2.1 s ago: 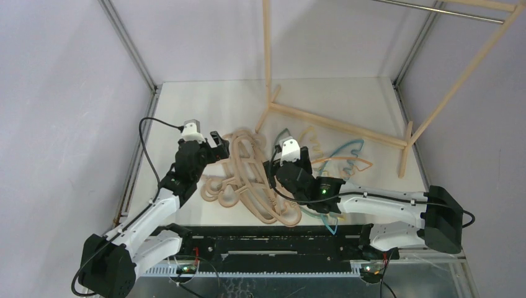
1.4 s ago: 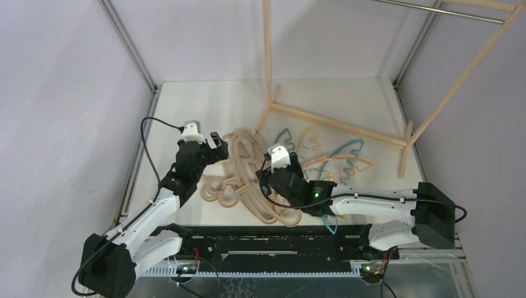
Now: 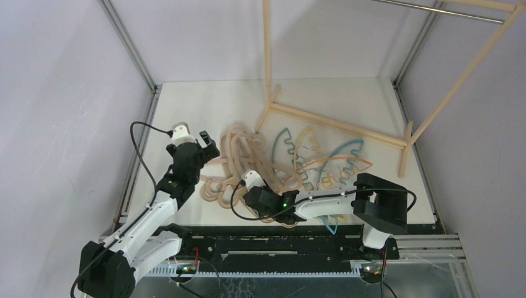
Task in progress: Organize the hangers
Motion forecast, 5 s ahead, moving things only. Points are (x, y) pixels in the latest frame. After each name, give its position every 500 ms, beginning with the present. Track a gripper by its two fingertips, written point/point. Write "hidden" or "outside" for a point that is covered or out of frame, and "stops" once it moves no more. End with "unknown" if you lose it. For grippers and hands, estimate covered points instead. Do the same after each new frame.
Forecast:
beige plastic hanger: (256, 177) (258, 174) (290, 139) (357, 80) (383, 47) (396, 37) (400, 35) (409, 38) (419, 41) (415, 45) (410, 48)
robot's right gripper: (257, 203)/(266, 194) (262, 196)/(262, 196) (286, 162)/(286, 162) (338, 104)/(338, 104) (362, 67)/(362, 67) (374, 58)/(374, 58) (381, 53)/(381, 53) (393, 49)/(393, 49) (399, 54)/(400, 55) (391, 70)/(399, 77) (391, 76)/(410, 92)

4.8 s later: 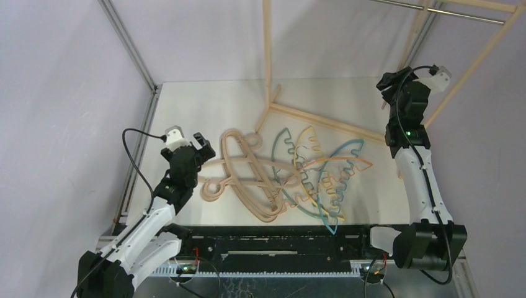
beige plastic hanger: (410, 48) (409, 49) (400, 57) (402, 52) (395, 56) (400, 59) (401, 61) (405, 59) (404, 61) (404, 68) (405, 62)
beige plastic hanger: (252, 173) (252, 173) (252, 173) (252, 173) (252, 173) (250, 174) (245, 172) (246, 163) (293, 108) (324, 63) (334, 37)
robot's left gripper: (185, 151)/(206, 141) (185, 151)/(206, 141) (185, 151)/(207, 141) (185, 152)/(207, 142) (179, 160)/(199, 147) (178, 162)/(197, 149) (178, 160)/(197, 147) (177, 161)/(196, 148) stops
robot's right gripper: (389, 75)/(402, 86) (397, 74)/(418, 91) (391, 72)/(419, 85) (281, 112)/(309, 102) (258, 178)/(271, 167) (248, 204)/(259, 191) (256, 200)/(257, 199) (258, 194)/(260, 192) (290, 148)/(293, 147) (311, 94)/(313, 95) (313, 68)/(314, 69)

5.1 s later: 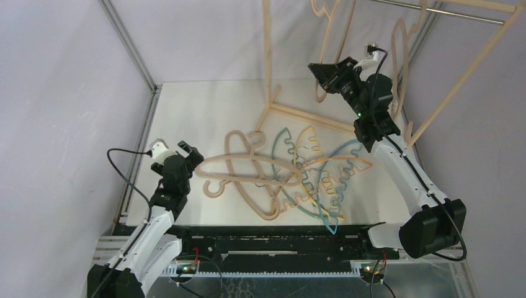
beige plastic hanger: (405, 61) (408, 45) (410, 43) (428, 47) (441, 50) (441, 53) (431, 57) (434, 65) (429, 68) stops
beige plastic hanger: (334, 34) (357, 31) (372, 31) (392, 38) (409, 41) (415, 42) (392, 57) (344, 75) (335, 111) stops
robot's right gripper: (313, 65)/(315, 65) (328, 61)/(330, 62) (342, 58)/(344, 60) (359, 60)/(361, 62) (371, 59)/(373, 61) (379, 56)/(381, 59) (383, 64)/(388, 71) (378, 65)/(378, 65) (327, 86)/(341, 90) (331, 120)/(345, 121) (336, 130)/(350, 130)

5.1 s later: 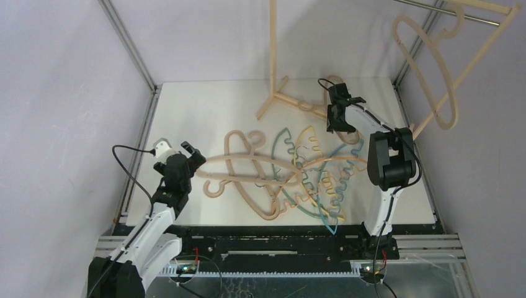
beige plastic hanger: (335, 111) (343, 112) (337, 98) (320, 59) (347, 24) (371, 16) (385, 23) (384, 30) (374, 39) (377, 48) (375, 48)
robot's right gripper: (335, 132)/(349, 131) (337, 136)/(350, 135) (332, 137)/(335, 136) (311, 75)/(315, 75) (323, 58)/(327, 59) (341, 56)/(345, 57) (354, 64)/(359, 65) (355, 74)/(370, 79) (352, 83)/(383, 93) (336, 111)/(371, 114) (273, 153)/(296, 136)

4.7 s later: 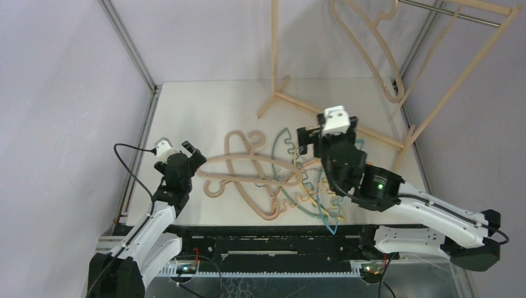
beige plastic hanger: (249, 164) (249, 164) (249, 164) (251, 159) (249, 154) (243, 150) (241, 153) (241, 161) (249, 156) (266, 130) (299, 84)
robot's left gripper: (178, 164)/(196, 150) (178, 164)/(196, 150) (178, 164)/(196, 150) (178, 164)/(196, 150) (178, 164)/(196, 151) (179, 164)/(197, 150) (182, 166)/(200, 153) (187, 165)/(206, 153) (189, 157)/(207, 145) (183, 147)/(199, 135) (186, 152)/(203, 139)
robot's right gripper: (304, 128)/(336, 120) (267, 178)/(282, 160) (281, 170)/(296, 156) (285, 168)/(298, 158) (290, 165)/(290, 165) (283, 162)/(283, 162) (280, 171)/(281, 170) (268, 186)/(268, 186) (268, 183)/(268, 183) (284, 156)/(284, 156) (308, 123)/(309, 123)

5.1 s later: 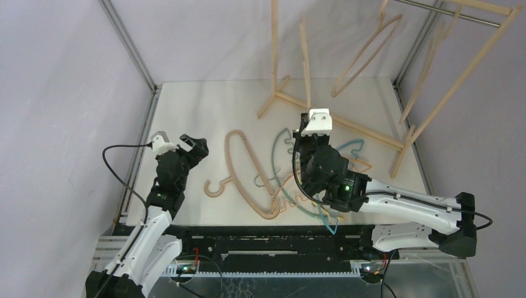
beige plastic hanger: (307, 74) (322, 31) (329, 27) (351, 24) (364, 23) (368, 27) (365, 36) (363, 45) (364, 49) (363, 49) (358, 51)
robot's right gripper: (311, 118)/(312, 118) (309, 74)/(309, 74) (312, 65)/(313, 65) (332, 60)/(333, 60) (352, 57)/(353, 57) (358, 64)/(358, 64) (363, 70)/(364, 70) (341, 80)/(362, 82) (323, 90)/(355, 94) (291, 115)/(323, 108) (262, 190)/(276, 174)

